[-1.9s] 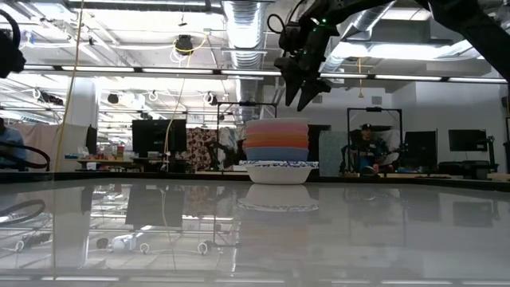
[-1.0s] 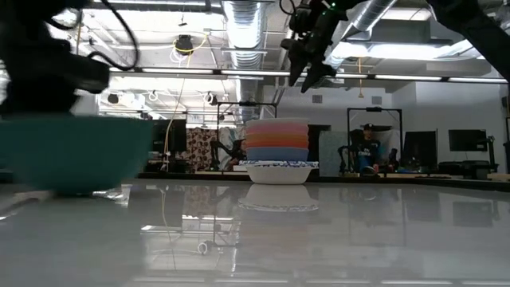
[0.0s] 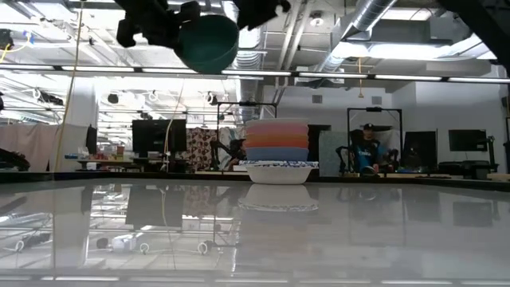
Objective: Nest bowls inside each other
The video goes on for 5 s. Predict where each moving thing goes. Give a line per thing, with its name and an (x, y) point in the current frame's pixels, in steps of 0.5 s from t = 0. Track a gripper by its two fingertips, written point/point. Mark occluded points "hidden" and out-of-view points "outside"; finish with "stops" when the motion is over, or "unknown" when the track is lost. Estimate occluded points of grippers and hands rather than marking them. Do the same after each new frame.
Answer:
teal bowl: (206, 45) (205, 39) (210, 40) (218, 44) (227, 49) (256, 64) (271, 80) (274, 95) (278, 111) (282, 115) (283, 119)
robot's left gripper: (182, 45)/(182, 45) (179, 40)/(179, 40) (181, 37)/(181, 37) (192, 34)/(192, 34) (202, 28)/(211, 24) (196, 16)/(211, 8) (187, 19)/(201, 9) (186, 28)/(201, 18) (186, 29)/(200, 19) (185, 38)/(199, 28) (185, 38)/(199, 28)
robot's right gripper: (237, 32)/(249, 32) (227, 5)/(240, 4) (230, 23)/(243, 23) (241, 33)/(243, 33) (246, 52)/(247, 52) (273, 77)/(273, 77) (288, 83)/(288, 83) (288, 114)/(288, 114) (291, 126)/(292, 126) (294, 128)/(298, 131) (295, 119)/(305, 127)

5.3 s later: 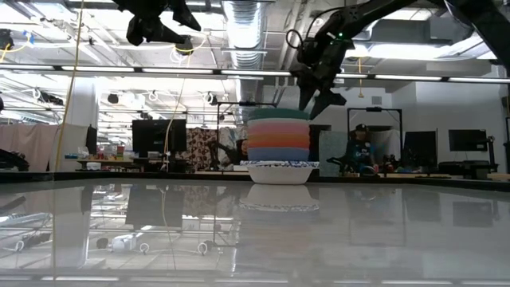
robot's left gripper: (185, 39)/(199, 29) (178, 16)/outside outside outside outside outside (126, 27)/outside (124, 46)/(116, 19) (136, 69)/(125, 43) (141, 86)/(134, 63) (142, 90)/(137, 73)
robot's right gripper: (298, 112)/(308, 119) (281, 37)/(284, 48) outside outside outside outside outside (421, 14)/(403, 35) (419, 24)/(402, 43) (418, 27)/(402, 45) (416, 38)/(400, 54)

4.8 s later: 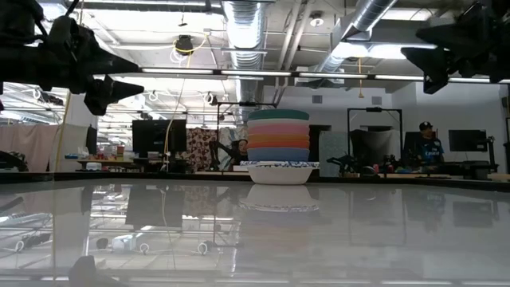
robot's left gripper: (142, 87)/(136, 67) (141, 98)/(137, 85) (143, 83)/(138, 74) (142, 71)/(135, 57) (137, 68)/(124, 50) (134, 72)/(120, 55) (135, 78)/(122, 62) (135, 62)/(121, 44) (133, 72)/(116, 53) (133, 72)/(116, 54) (133, 78)/(118, 64)
robot's right gripper: (417, 37)/(401, 53) (416, 47)/(400, 62) (416, 54)/(400, 66) (411, 49)/(397, 61) (409, 53)/(396, 65) (409, 58)/(396, 70) (411, 59)/(397, 73) (417, 3)/(403, 23) (402, 57)/(392, 73) (412, 53)/(398, 71) (413, 62)/(403, 76)

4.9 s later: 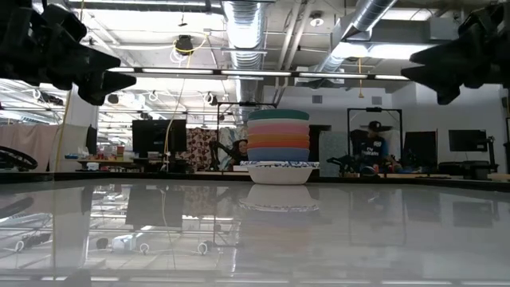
robot's left gripper: (133, 79)/(118, 64) (132, 76)/(114, 61) (130, 73)/(110, 58) stops
robot's right gripper: (411, 60)/(402, 73) (432, 54)/(413, 69) (445, 53)/(420, 70) (436, 59)/(414, 73) (431, 62)/(410, 74) stops

